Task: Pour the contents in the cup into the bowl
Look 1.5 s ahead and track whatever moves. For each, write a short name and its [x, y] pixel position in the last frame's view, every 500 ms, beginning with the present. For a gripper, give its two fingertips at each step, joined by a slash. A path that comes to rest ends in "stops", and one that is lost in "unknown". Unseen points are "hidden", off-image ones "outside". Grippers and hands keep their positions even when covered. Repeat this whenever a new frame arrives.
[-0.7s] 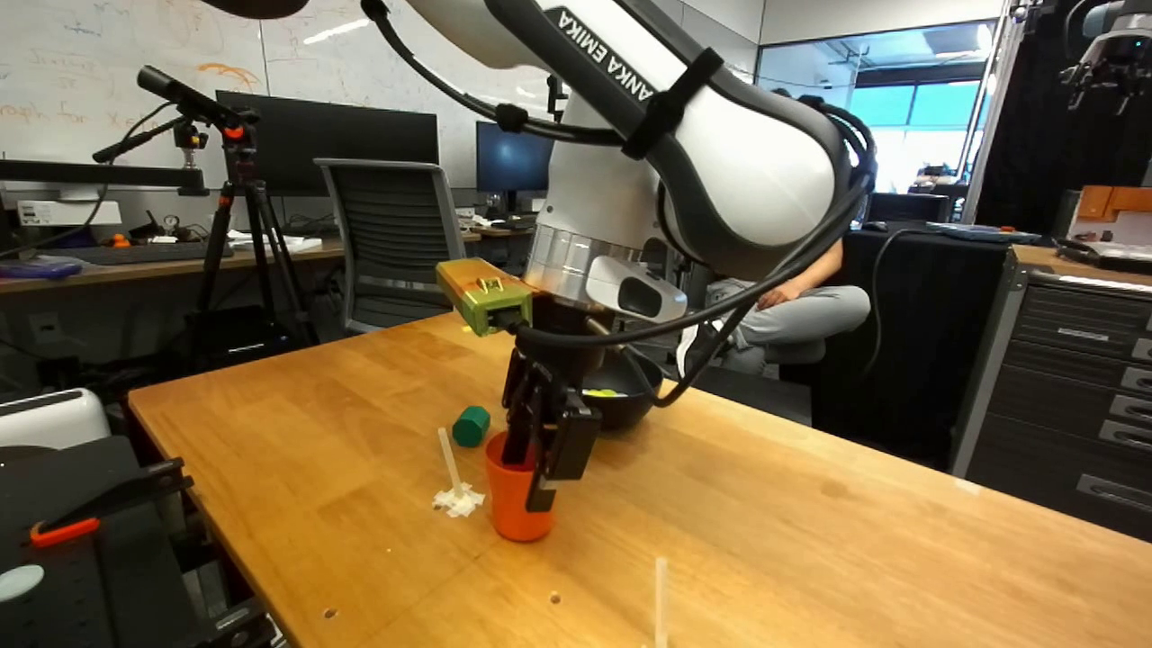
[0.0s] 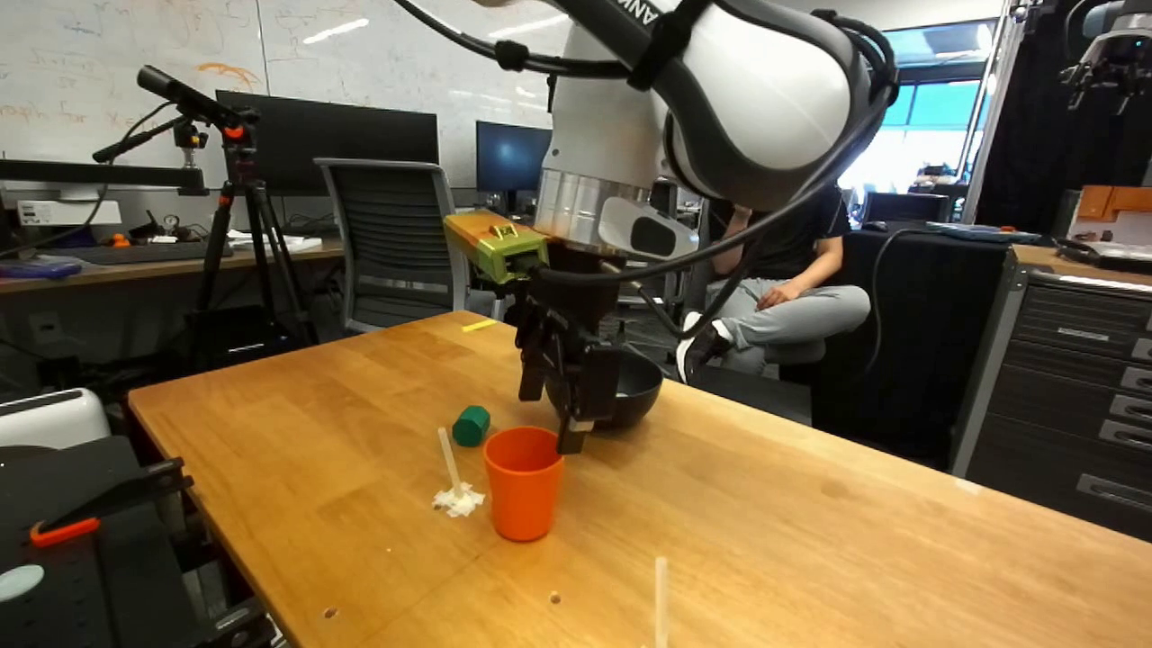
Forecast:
gripper: [565, 451]/[528, 403] [572, 402]/[516, 370] [575, 373]/[509, 353] unknown

